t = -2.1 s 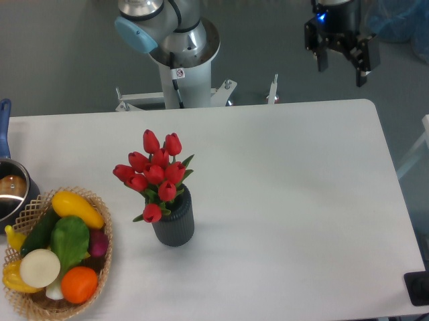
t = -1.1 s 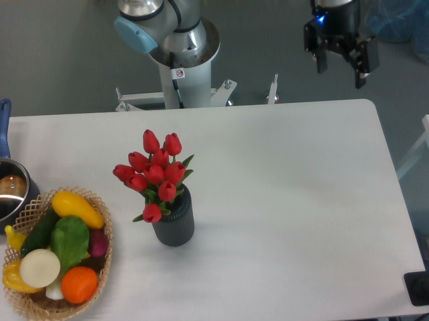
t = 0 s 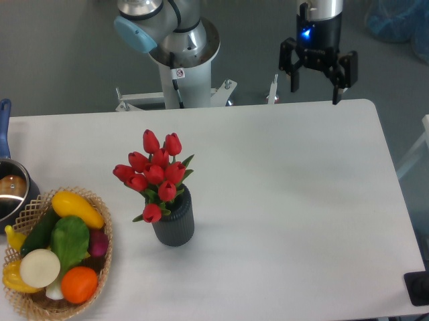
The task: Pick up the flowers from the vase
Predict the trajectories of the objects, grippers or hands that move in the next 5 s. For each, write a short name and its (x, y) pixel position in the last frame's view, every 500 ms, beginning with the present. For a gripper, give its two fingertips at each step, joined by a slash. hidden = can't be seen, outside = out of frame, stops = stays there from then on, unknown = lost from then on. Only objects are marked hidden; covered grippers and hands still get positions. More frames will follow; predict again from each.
gripper: (334, 102)/(296, 91) (309, 118)/(272, 105) (292, 135)/(255, 118) (270, 152)/(238, 132) (256, 159)/(228, 137) (234, 167)/(206, 143) (221, 177)/(194, 151) (219, 180)/(192, 153) (218, 183)/(190, 156) (207, 189)/(181, 161) (196, 196)/(170, 166)

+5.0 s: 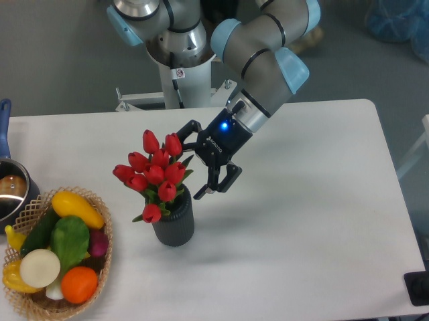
gripper: (196, 196)/(170, 166) (190, 201)/(165, 170) (195, 202)/(171, 172) (193, 201)/(171, 171) (180, 202)/(159, 171) (175, 203)/(154, 172) (172, 204)/(153, 173) (166, 202)/(154, 182) stops

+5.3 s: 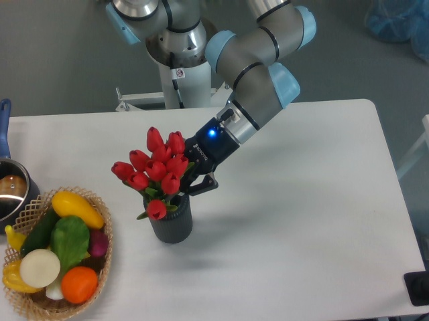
red tulip bouquet: (156, 175) (155, 166) (154, 156) (154, 145) (159, 133) (169, 119) (180, 107) (194, 100) (235, 99) (280, 112) (294, 112)
gripper: (166, 198)/(156, 183) (169, 194)/(157, 179) (166, 181)/(153, 166) (163, 173)/(150, 159) (165, 165)/(152, 150) (175, 151)/(159, 136) (179, 138)/(163, 124) (194, 131)/(175, 117) (236, 131)/(215, 117) (278, 142)/(255, 129) (288, 142)/(265, 129)

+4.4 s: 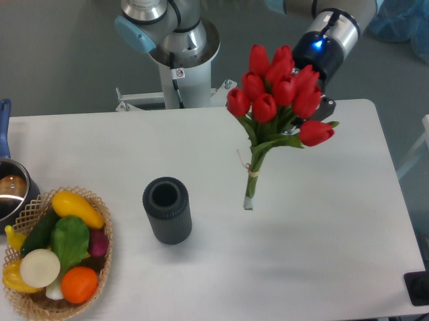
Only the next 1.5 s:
red tulip bouquet: (278, 112) (294, 112) stops
gripper: (274, 142)/(252, 129) (288, 141)/(265, 129) stops

